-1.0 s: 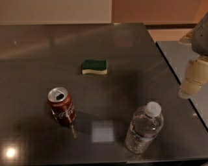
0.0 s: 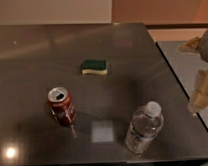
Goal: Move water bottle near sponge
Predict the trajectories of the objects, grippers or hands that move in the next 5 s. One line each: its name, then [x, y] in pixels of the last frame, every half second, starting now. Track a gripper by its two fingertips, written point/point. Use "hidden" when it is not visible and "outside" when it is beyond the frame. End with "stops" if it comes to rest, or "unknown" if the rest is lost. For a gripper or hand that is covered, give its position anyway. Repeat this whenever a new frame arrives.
clear plastic water bottle: [144, 128] [144, 128] [144, 128] [144, 128] [144, 128] [143, 127] [142, 124] [133, 101] [125, 79] [114, 67] [106, 57]
robot gripper: [177, 50]/[192, 111] [167, 60]/[190, 129] [156, 71]/[186, 149] [150, 82]/[181, 164] [143, 88]/[167, 165] [136, 95]/[151, 156] [132, 102]/[136, 132] [125, 82]/[126, 105] [118, 60]/[117, 81] [109, 47]/[106, 66] [102, 38]/[98, 54]

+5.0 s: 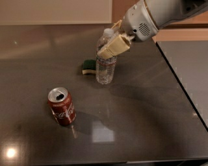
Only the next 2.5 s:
robot gripper: [102, 38]/[98, 54] [103, 39]/[99, 53] [103, 40]/[99, 53] [104, 42]/[100, 55] [104, 41]/[102, 60] [105, 39]/[105, 67]

